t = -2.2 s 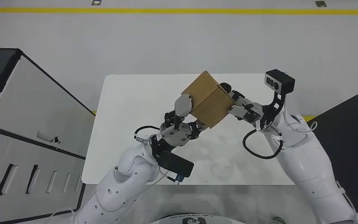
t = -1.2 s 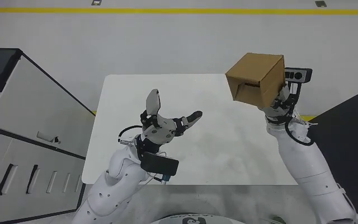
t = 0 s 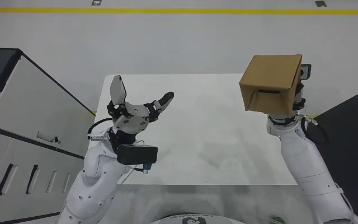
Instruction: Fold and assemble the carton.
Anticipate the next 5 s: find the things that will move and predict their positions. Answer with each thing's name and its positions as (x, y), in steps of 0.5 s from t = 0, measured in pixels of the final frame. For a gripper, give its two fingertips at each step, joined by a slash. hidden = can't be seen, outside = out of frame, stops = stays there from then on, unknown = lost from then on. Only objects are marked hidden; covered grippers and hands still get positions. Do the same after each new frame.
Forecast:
brown cardboard box: (271, 85) (256, 91) (231, 108) (229, 105) (233, 104) (241, 104) (229, 98) (220, 93) (213, 92) (208, 94) (210, 94)
robot's left gripper: (119, 79)/(175, 96) (94, 71)/(157, 87) (94, 71)/(157, 87) (94, 71)/(157, 87) (94, 71)/(157, 87) (94, 71)/(157, 87) (94, 71)/(157, 87) (94, 71)/(157, 87) (94, 71)/(157, 87) (94, 71)/(157, 87) (91, 67)/(151, 84)
robot's right gripper: (295, 87)/(251, 86) (280, 94)/(241, 89) (256, 118)/(232, 94) (250, 126)/(240, 87) (250, 127)/(245, 85) (253, 132)/(262, 81) (252, 131)/(263, 80) (226, 116)/(241, 69) (223, 112)/(241, 64) (213, 116)/(230, 83) (215, 112)/(231, 88)

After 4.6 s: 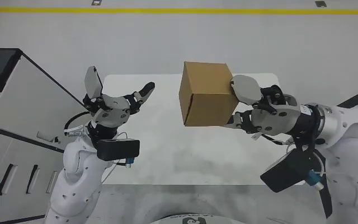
brown cardboard box: (208, 95) (210, 94) (205, 101) (203, 104) (201, 107) (199, 106) (201, 106) (206, 108) (210, 111) (192, 101) (196, 95)
robot's left gripper: (94, 71)/(157, 87) (86, 64)/(146, 83) (57, 55)/(120, 75) (27, 46)/(96, 68) (19, 44)/(88, 66) stops
robot's right gripper: (213, 116)/(231, 83) (215, 113)/(230, 93) (212, 116)/(223, 107) (213, 114)/(218, 116) (217, 105)/(219, 122) (216, 95)/(212, 128) (215, 96)/(212, 135) (230, 88)/(228, 138) (229, 91)/(228, 140) (210, 92)/(209, 132) (209, 91)/(213, 118)

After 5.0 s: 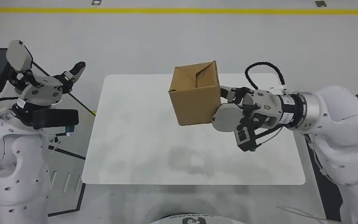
brown cardboard box: (196, 95) (200, 87) (204, 80) (200, 85) (204, 87) (196, 96) (194, 92) (191, 102) (189, 111) (208, 108) (218, 95)
robot's right gripper: (209, 91)/(213, 118) (212, 86)/(221, 96) (208, 95)/(226, 81) (205, 101)/(220, 82) (213, 105)/(226, 66) (209, 111)/(216, 70) (215, 109)/(210, 61) (222, 123)/(209, 71) (218, 131)/(201, 79) (234, 131)/(218, 80) (238, 120)/(216, 80)

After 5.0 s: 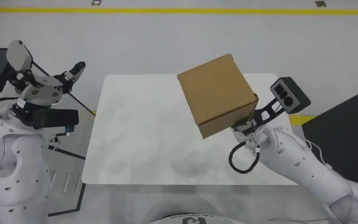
brown cardboard box: (218, 95) (225, 84) (227, 109) (207, 122) (196, 134) (177, 138) (182, 133) (183, 129) (185, 125) (188, 115) (191, 104)
robot's right gripper: (238, 120)/(216, 80) (246, 106)/(216, 74) (249, 138)/(218, 86) (230, 154)/(208, 98) (212, 157)/(216, 104) (191, 152)/(195, 115) (194, 150)/(203, 123) (197, 137)/(211, 130) (198, 136)/(214, 129) (198, 128)/(218, 94) (203, 115)/(217, 75)

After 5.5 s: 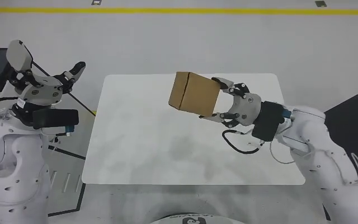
brown cardboard box: (195, 94) (196, 98) (198, 102) (198, 106) (197, 112) (196, 114) (197, 113) (195, 116) (194, 119) stops
robot's right gripper: (200, 113)/(212, 79) (199, 111)/(208, 84) (200, 112)/(209, 90) (200, 116)/(209, 97) (199, 121)/(207, 104) (198, 123)/(206, 106) (197, 120)/(207, 105) (196, 123)/(205, 109) (195, 126)/(203, 112) (193, 131)/(205, 110) (197, 130)/(211, 105)

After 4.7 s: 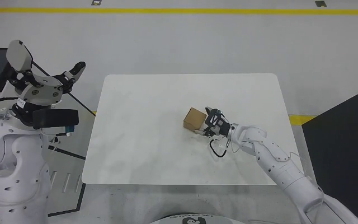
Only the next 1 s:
robot's right gripper: (193, 133)/(207, 109) (203, 127)/(219, 102) (227, 123)/(249, 99)

